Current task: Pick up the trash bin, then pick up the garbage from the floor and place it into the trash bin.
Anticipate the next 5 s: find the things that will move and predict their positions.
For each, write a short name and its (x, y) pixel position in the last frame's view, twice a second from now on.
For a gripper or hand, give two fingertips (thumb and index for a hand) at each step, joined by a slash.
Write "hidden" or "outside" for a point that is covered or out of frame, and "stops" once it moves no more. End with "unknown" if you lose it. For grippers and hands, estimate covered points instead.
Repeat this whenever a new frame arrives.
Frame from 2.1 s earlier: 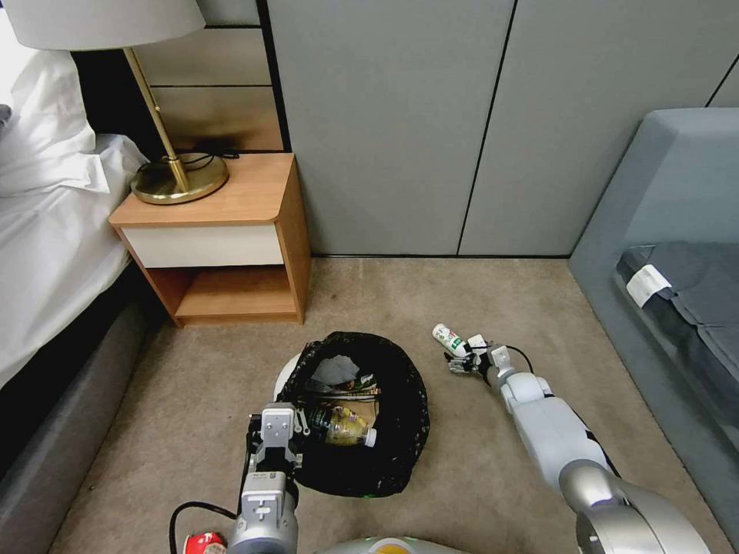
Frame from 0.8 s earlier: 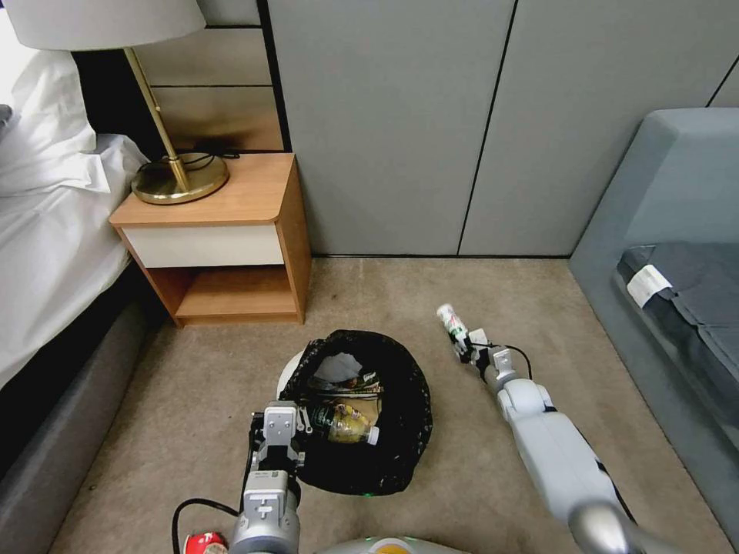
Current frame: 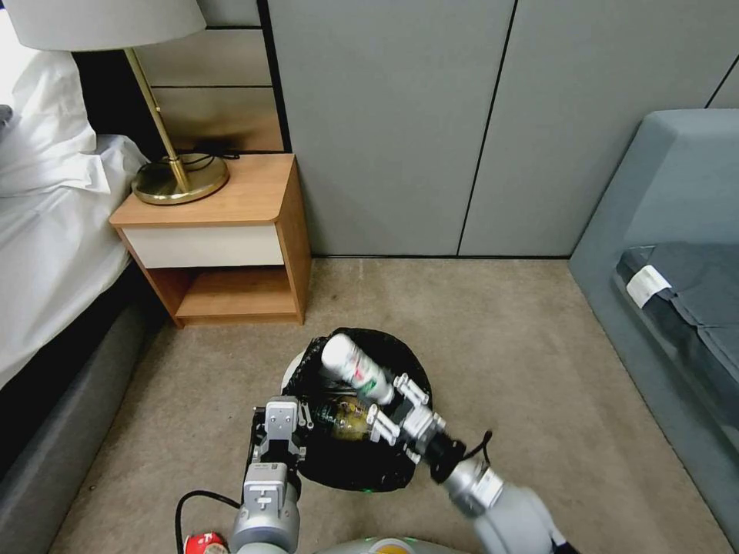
small white bottle with green label: (358, 370) (351, 381) (345, 387) stops
crumpled white tissue: hidden hidden hidden hidden hidden hidden hidden hidden (449, 380) (485, 390) (499, 395)
crushed red paper cup: (207, 552) (207, 552) (207, 552) (207, 552) (207, 552) (209, 552) (230, 536) (270, 515) (311, 500) (331, 493) (339, 491)
robot's right gripper: (369, 360)/(353, 377) (377, 373)/(355, 398) (389, 357)/(348, 401) (420, 301)/(365, 340) (478, 335)/(417, 353) (487, 324)/(426, 340) (502, 317)/(440, 331) (502, 316)/(440, 331) (499, 316)/(438, 331) (500, 315)/(439, 330) (537, 275)/(474, 290)

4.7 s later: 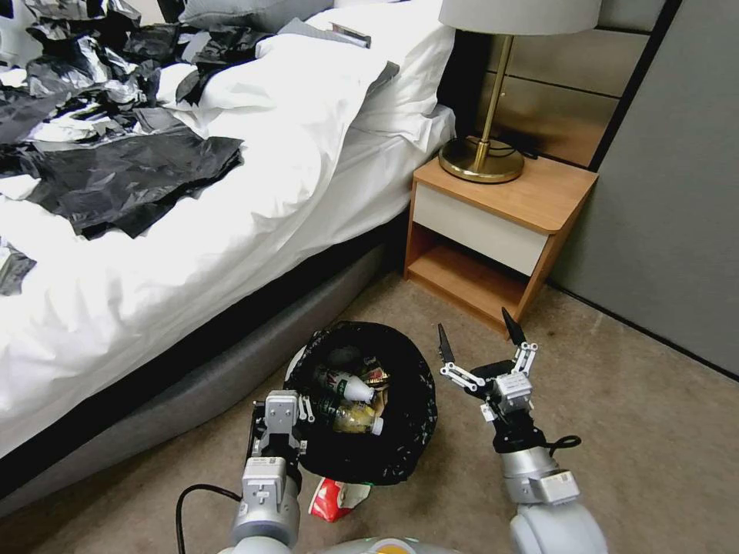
crumpled white tissue: (499, 395) (499, 395) (499, 395) (499, 395) (499, 395) (499, 395) (499, 395) (495, 393) (489, 363) (481, 313) (423, 331)
robot's right gripper: (502, 310)/(442, 327) (573, 262)/(505, 275) (566, 276)/(501, 289) (492, 315)/(457, 348) (478, 352)/(449, 377) (495, 368)/(465, 387) (510, 378)/(477, 393) (500, 390)/(479, 397) (490, 390)/(489, 390) (486, 340)/(486, 340) (397, 305)/(397, 305)

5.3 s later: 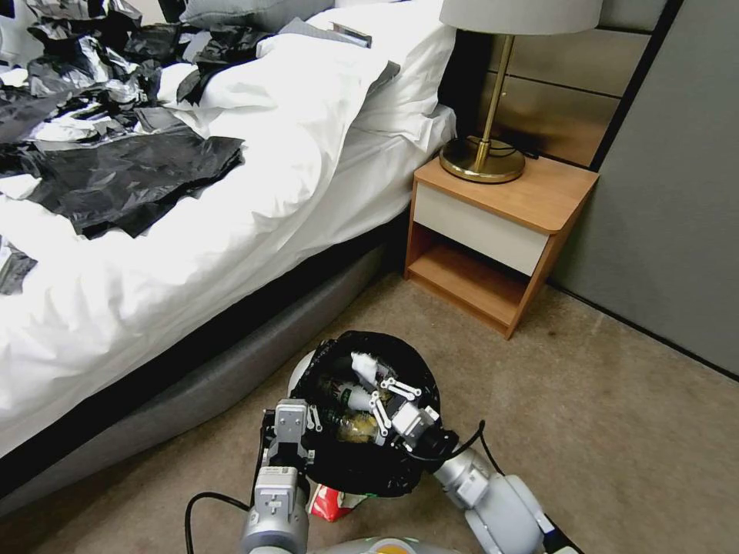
crumpled white tissue: (368, 369) (366, 388) (364, 400) (363, 402) (362, 401) (359, 401) stops
crushed red paper cup: (339, 491) (339, 491) (339, 491) (339, 491) (339, 491) (344, 489) (370, 483) (414, 480) (445, 488) (472, 499) (467, 466)
human hand on the left: outside outside outside outside outside outside outside outside outside (23, 98)/(25, 106) (45, 87)/(45, 96)
human hand on the right: outside outside outside outside outside outside outside outside outside (88, 72)/(98, 84) (113, 61)/(125, 70)
robot's right gripper: (355, 365)/(352, 369) (367, 359)/(343, 385) (377, 344)/(336, 388) (430, 286)/(369, 323) (532, 325)/(468, 333) (532, 322)/(469, 331) (527, 315)/(465, 325) (519, 316)/(459, 325) stops

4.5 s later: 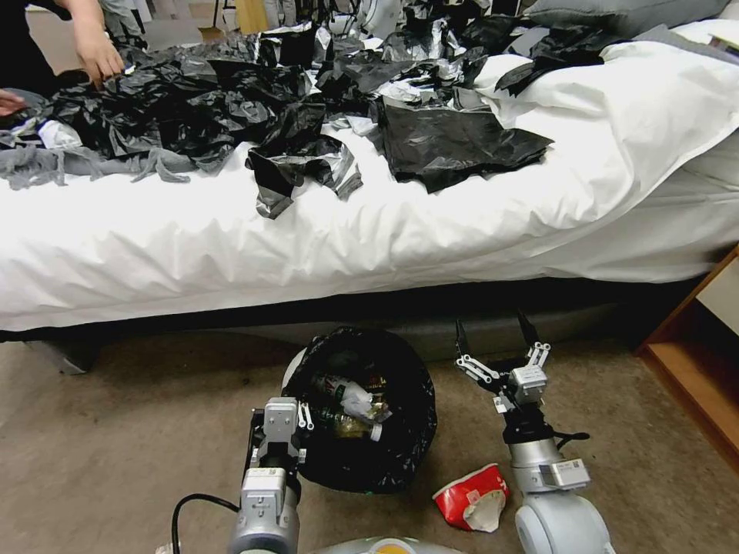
crushed red paper cup: (472, 499) (467, 466) (462, 436) (462, 436) (462, 436) (462, 436) (461, 432) (453, 436) (457, 422) (455, 369) (446, 288)
black plastic sheet: (76, 98) (85, 92) (92, 87) (90, 87) (85, 88) (81, 89) (74, 90) (69, 88) (66, 82) (86, 47) (143, 13)
human hand on the left: (23, 98)/(25, 106) (45, 87)/(45, 96) (67, 77)/(66, 86) (84, 77)/(80, 85) (64, 82)/(61, 91) (54, 83)/(42, 98) (35, 88)/(33, 102) (31, 88)/(31, 97) (26, 82)/(23, 93) (29, 83)/(35, 93) (34, 84)/(46, 93)
human hand on the right: (88, 72)/(98, 84) (113, 61)/(125, 70) (137, 52)/(150, 57) (124, 61)/(135, 66) (93, 73)/(104, 76) (85, 72)/(92, 77) (74, 76)/(81, 82) (55, 65)/(73, 80) (39, 61)/(47, 71) outside outside
robot's right gripper: (517, 312)/(459, 322) (519, 312)/(460, 322) (524, 309)/(464, 319) (503, 308)/(453, 330) (482, 379)/(463, 424) (491, 411)/(476, 456) (472, 409)/(454, 448) (458, 423)/(449, 441) (458, 422)/(458, 422) (458, 395)/(458, 396) (470, 290)/(470, 290)

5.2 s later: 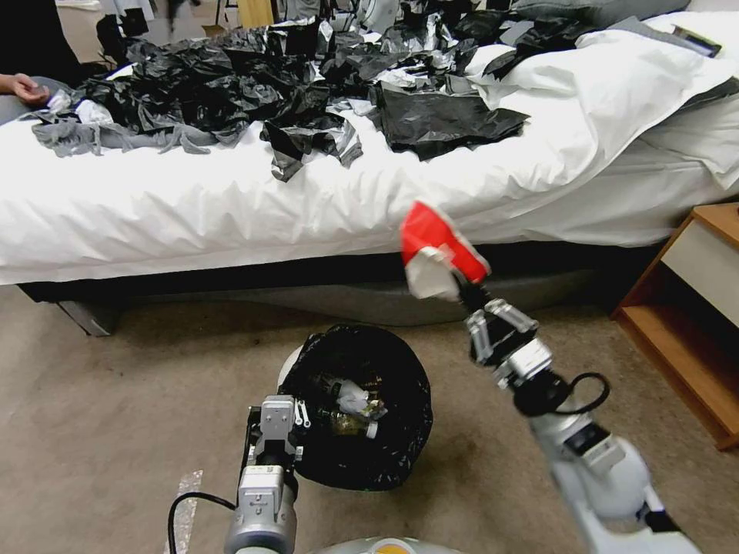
small white bottle with green label: (338, 389) hidden hidden hidden hidden (344, 389) (344, 387) (341, 382) (340, 380) (339, 374) (339, 371)
crumpled white tissue: (352, 398) hidden hidden hidden hidden (357, 394) (356, 390) (352, 385) (352, 385) (352, 380) (352, 377)
crushed red paper cup: (441, 253) (371, 340) (354, 368) (350, 385) (345, 404) (341, 422) (341, 420) (338, 417) (339, 416) (339, 412) (338, 409)
black plastic sheet: (173, 2) (212, 5) (233, 27) (238, 36) (240, 40) (242, 44) (242, 44) (268, 46) (345, 44) (442, 42) (508, 42)
human hand on the left: (36, 84)/(48, 92) (36, 84)/(48, 93) (36, 84)/(48, 94) (37, 85)/(49, 94) (39, 86)/(49, 95) (40, 87)/(50, 96) (45, 88)/(51, 97) (91, 83)/(88, 94) (190, 69)/(186, 79) (305, 58)/(302, 69) (419, 59)/(415, 70)
human hand on the right: outside (171, 18)/(178, 6) (188, 34)/(197, 21) outside outside outside outside (143, 60)/(150, 60) (253, 37)/(263, 33) (390, 19)/(403, 16) (449, 38)/(462, 37)
robot's right gripper: (461, 272)/(461, 272) (373, 370)/(373, 370) (363, 384)/(363, 385) (370, 387)/(351, 411) (387, 377)/(347, 430) (495, 291)/(421, 320) (529, 327)/(459, 341) (525, 323)/(457, 338) (515, 323)/(448, 341) (509, 326)/(443, 347) (506, 322)/(441, 343)

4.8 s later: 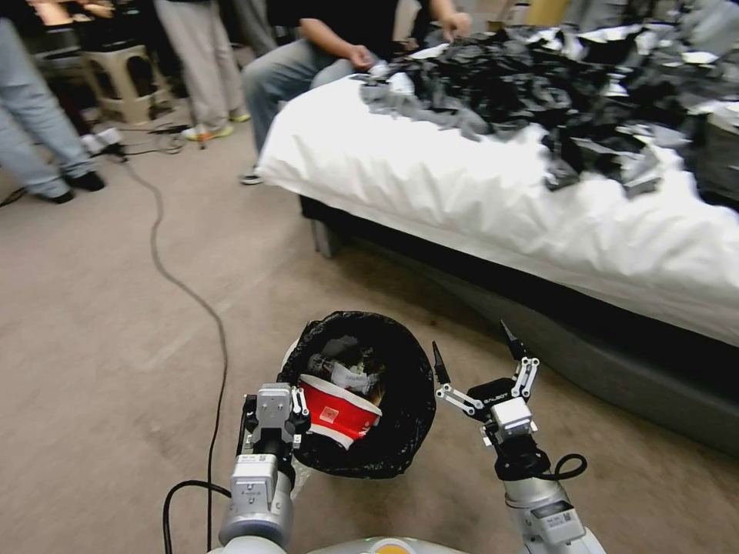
trash bin with black liner: (359, 394) (357, 392) (356, 390) (354, 389) (353, 388) (349, 389) (339, 403) (332, 409) (326, 405) (312, 405) (303, 405)
small white bottle with green label: (339, 372) (338, 370) (337, 368) (336, 367) (336, 367) (331, 370) (318, 393) (311, 405) (313, 404) (310, 406) (306, 406)
crumpled white tissue: (352, 377) (351, 376) (350, 374) (348, 373) (347, 372) (341, 374) (326, 394) (314, 399) (308, 392) (304, 396) (303, 397)
crushed red paper cup: (338, 410) (337, 408) (337, 406) (336, 405) (334, 405) (331, 408) (324, 429) (321, 439) (320, 434) (311, 432) (305, 429)
human hand on the left: (369, 55)/(366, 67) (493, 64)/(488, 76) (616, 73)/(610, 85) (733, 84)/(727, 97) outside outside outside outside outside outside outside
robot's left gripper: (291, 363)/(292, 363) (288, 360)/(290, 360) (287, 359)/(289, 359) (286, 360)/(288, 360) (286, 359)/(287, 359) (285, 361)/(286, 361) (273, 386)/(275, 385) (269, 399)/(270, 399) (270, 390)/(285, 385) (245, 381)/(291, 364) (220, 378)/(276, 365)
robot's right gripper: (500, 324)/(435, 345) (506, 318)/(441, 340) (504, 319)/(439, 340) (498, 322)/(434, 344) (495, 326)/(432, 349) (492, 333)/(430, 355) (486, 343)/(426, 365) (488, 351)/(428, 373) (482, 355)/(423, 378) (476, 361)/(418, 386) (486, 358)/(427, 378)

